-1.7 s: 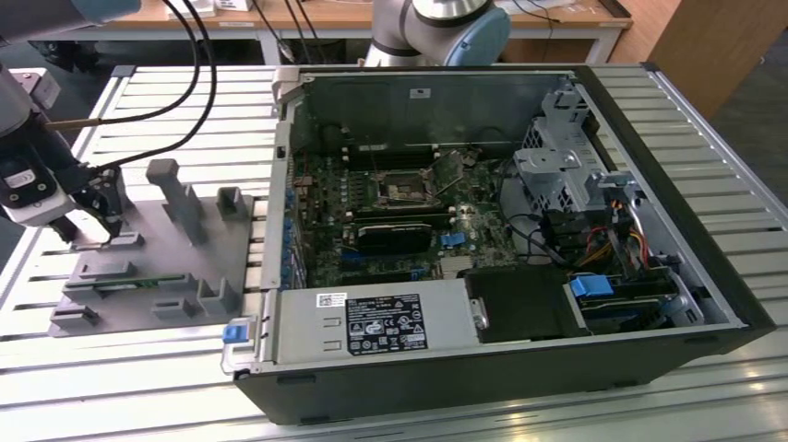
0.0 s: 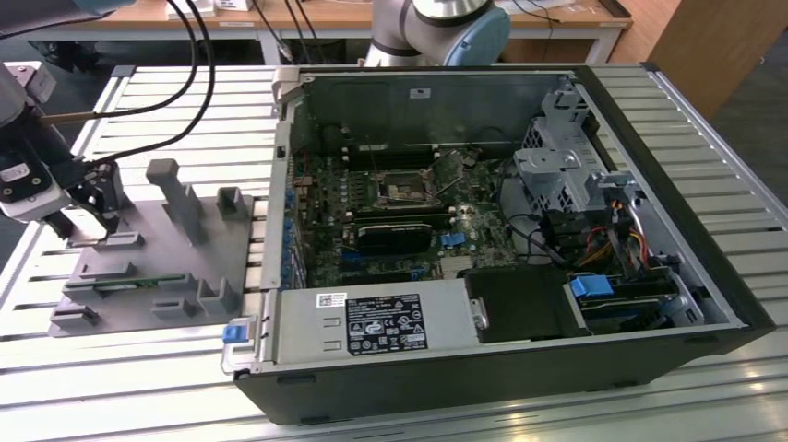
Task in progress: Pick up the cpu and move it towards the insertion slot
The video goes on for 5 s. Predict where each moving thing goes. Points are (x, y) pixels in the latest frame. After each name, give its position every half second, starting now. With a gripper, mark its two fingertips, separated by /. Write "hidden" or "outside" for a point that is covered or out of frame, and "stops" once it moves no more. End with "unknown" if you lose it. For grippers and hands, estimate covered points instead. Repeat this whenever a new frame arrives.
silver square CPU: (86, 230) (85, 228) (84, 227) (83, 225) (82, 224) (81, 223) (80, 221) (79, 220) stops
gripper: (110, 227)/(70, 231) (108, 226)/(68, 230) (107, 225)/(67, 228) (106, 223)/(66, 227) (105, 222)/(65, 226) (105, 221)/(64, 225) (103, 219)/(62, 223) (102, 218)/(61, 222) stops

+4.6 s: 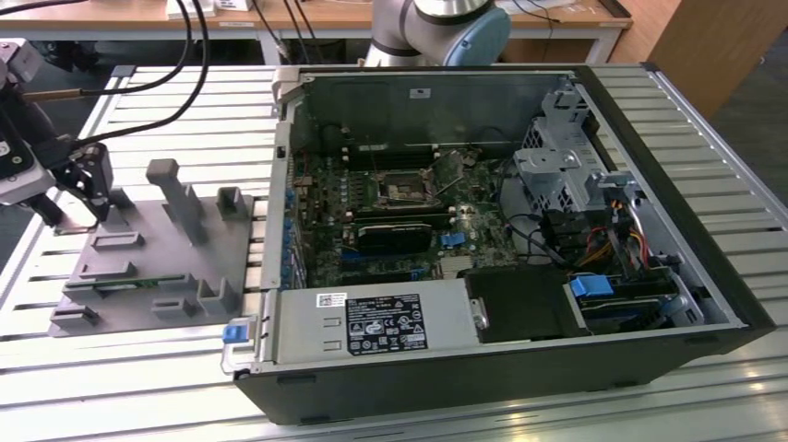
silver square CPU: (76, 217) (75, 216) (75, 214) (74, 214) (72, 212) (72, 210) (71, 210) (70, 207) stops
gripper: (99, 214)/(58, 218) (99, 213)/(57, 217) (98, 212)/(56, 216) (97, 211)/(54, 214) (96, 210)/(54, 213) (95, 209)/(53, 212) (95, 207)/(52, 211) (94, 206)/(51, 210) stops

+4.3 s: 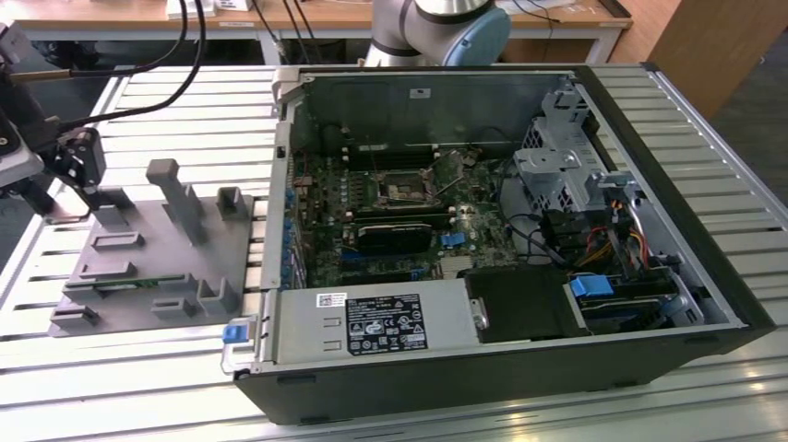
silver square CPU: (68, 205) (67, 204) (65, 202) (64, 201) (63, 199) (62, 198) (60, 196) (59, 194) (58, 192) stops
gripper: (92, 204)/(49, 208) (91, 202)/(48, 206) (90, 201)/(47, 204) (89, 199)/(45, 203) (88, 197)/(44, 201) (86, 196)/(43, 199) (85, 194)/(41, 197) (84, 192)/(39, 195) (82, 190)/(38, 193) stops

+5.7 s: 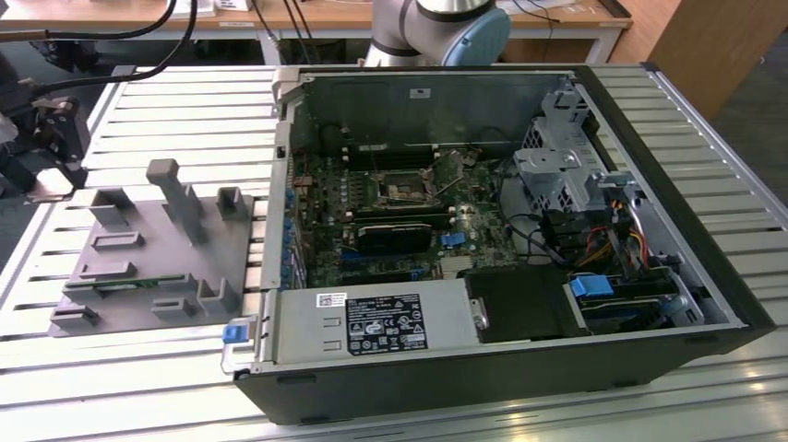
silver square CPU: (52, 185) (50, 183) (48, 180) (46, 178) (43, 175) (41, 173) (39, 170) (37, 167) (34, 164) (31, 161) (29, 159)
gripper: (77, 182)/(31, 186) (75, 180)/(29, 184) (73, 178)/(27, 181) (71, 175)/(24, 178) (68, 171)/(21, 175) (66, 168)/(18, 172) (64, 165)/(16, 169) (62, 163)/(14, 167) (60, 161)/(12, 165) (58, 159)/(9, 162) (56, 156)/(7, 160)

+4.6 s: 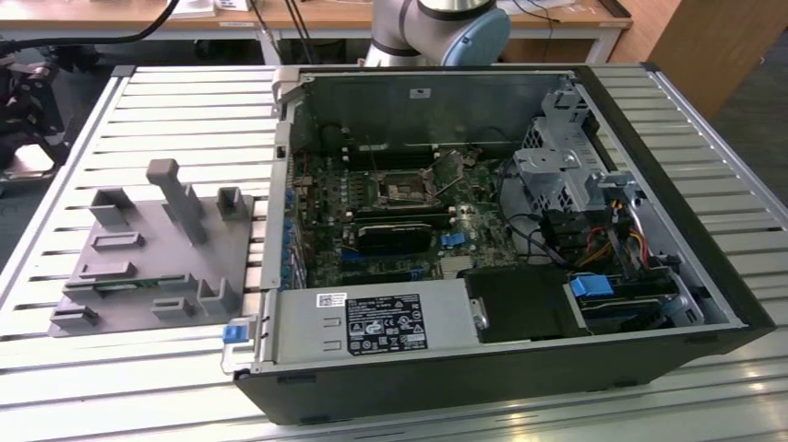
silver square CPU: (31, 161) (29, 158) (26, 156) (24, 153) (22, 151) (23, 149) (23, 147) (23, 145) (23, 143) (21, 140) (20, 136)
gripper: (58, 158)/(9, 162) (56, 156)/(7, 159) (54, 154)/(4, 157) (52, 151)/(2, 154) (48, 147)/outside (46, 143)/outside (44, 141)/outside (49, 141)/outside stops

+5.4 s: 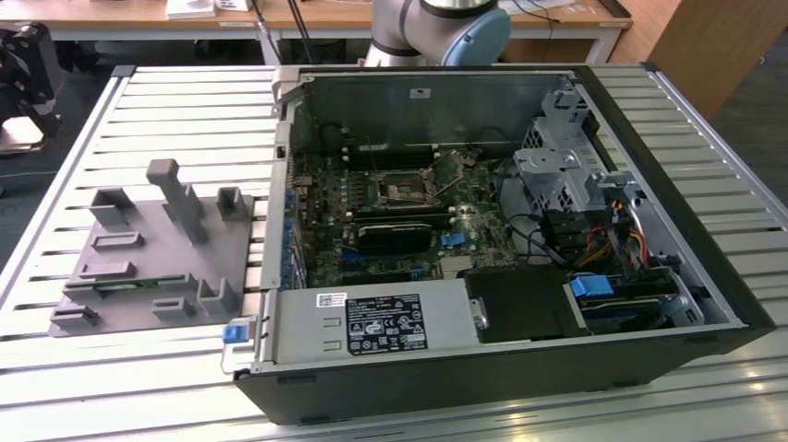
silver square CPU: (18, 134) (15, 129) (12, 125) (14, 122) (18, 122) (23, 122) (28, 122) (33, 122) (37, 122) (41, 122) (44, 122)
gripper: (48, 131)/outside (42, 122)/outside (40, 119)/outside (43, 118)/outside (50, 118)/outside (54, 117)/(0, 120) (59, 117)/(5, 120) (63, 117)/(10, 120) (67, 117)/(13, 120) (71, 117)/(18, 120) (74, 117)/(21, 120)

